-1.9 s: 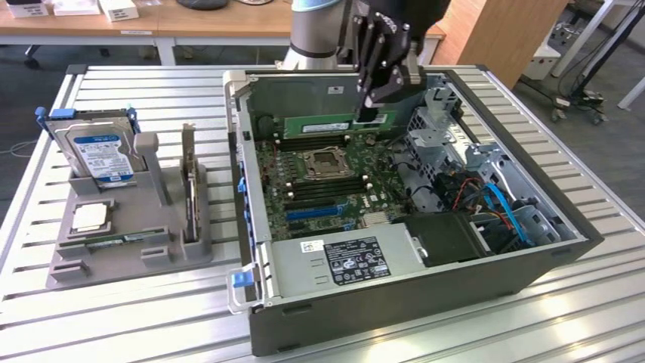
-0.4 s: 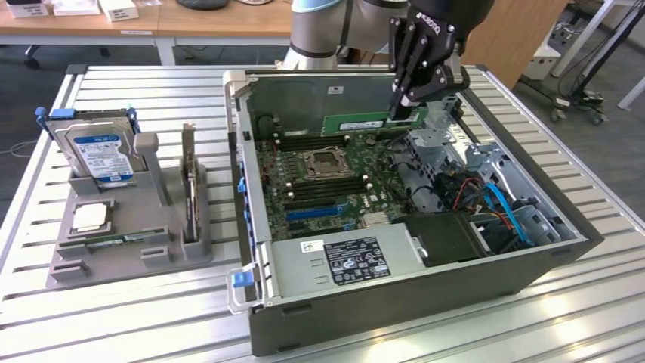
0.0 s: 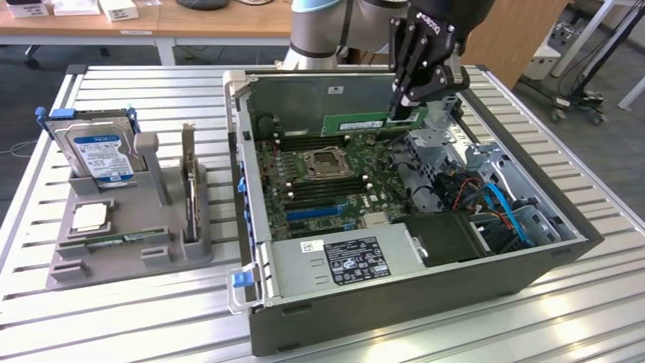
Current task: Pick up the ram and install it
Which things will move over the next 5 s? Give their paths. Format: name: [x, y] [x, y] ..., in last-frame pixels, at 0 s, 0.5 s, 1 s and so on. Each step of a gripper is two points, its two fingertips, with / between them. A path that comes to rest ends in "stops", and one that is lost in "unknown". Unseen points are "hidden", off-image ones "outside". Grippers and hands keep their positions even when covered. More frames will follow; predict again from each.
green RAM stick: [372, 122] [370, 118] [367, 111] [363, 103] [359, 97] [356, 93] [355, 91] [355, 90] [355, 90] [353, 95] [352, 100]
gripper: [395, 114]/[396, 115] [392, 110]/[393, 111] [388, 103]/[389, 104] [384, 96]/[384, 97] [379, 90]/[380, 91] [376, 85]/[377, 86] [375, 84]/[375, 84] [375, 83]/[375, 84] [375, 84]/[375, 84] [373, 88]/[374, 89] [372, 94]/[372, 94]

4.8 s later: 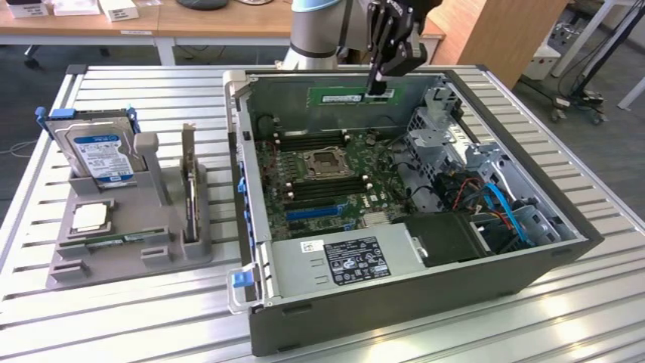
green RAM stick: [353, 98] [352, 103] [351, 109] [350, 113] [349, 119] [347, 124] [346, 128] [346, 130] stops
gripper: [372, 91]/[373, 92] [371, 97]/[371, 98] [369, 103]/[370, 103] [368, 108]/[368, 109] [366, 113]/[367, 114] [365, 118]/[365, 119] [363, 123]/[364, 124] [362, 127]/[362, 128] stops

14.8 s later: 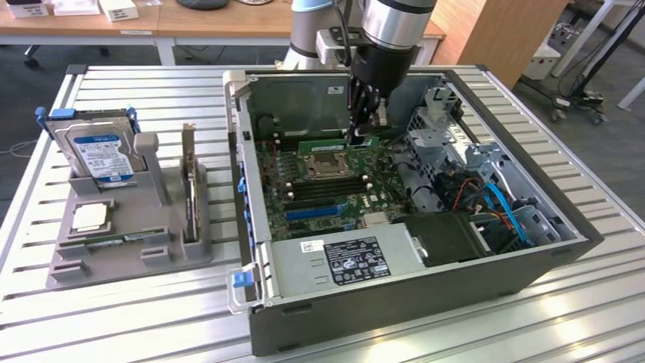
green RAM stick: [339, 145] [339, 146] [339, 146] [339, 148] [339, 149] [338, 151] [338, 152] [338, 154] [338, 156] stops
gripper: [353, 142]/[354, 142] [353, 142]/[354, 143] [353, 142]/[354, 143] [353, 144]/[353, 145] [353, 145]/[353, 146] [353, 146]/[353, 147] [352, 148]/[352, 149] [352, 150]/[352, 151] [351, 153]/[351, 153] stops

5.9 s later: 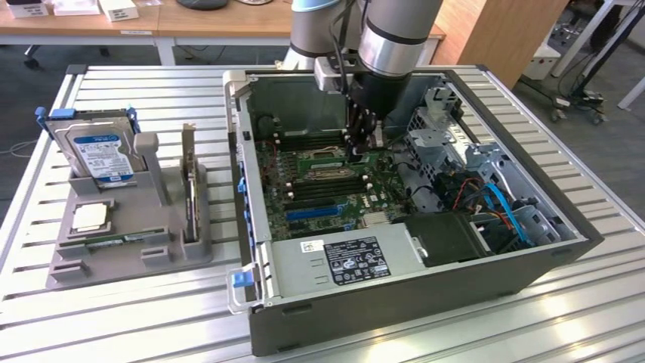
green RAM stick: [338, 162] [338, 165] [338, 167] [338, 168] [338, 169] [338, 171] stops

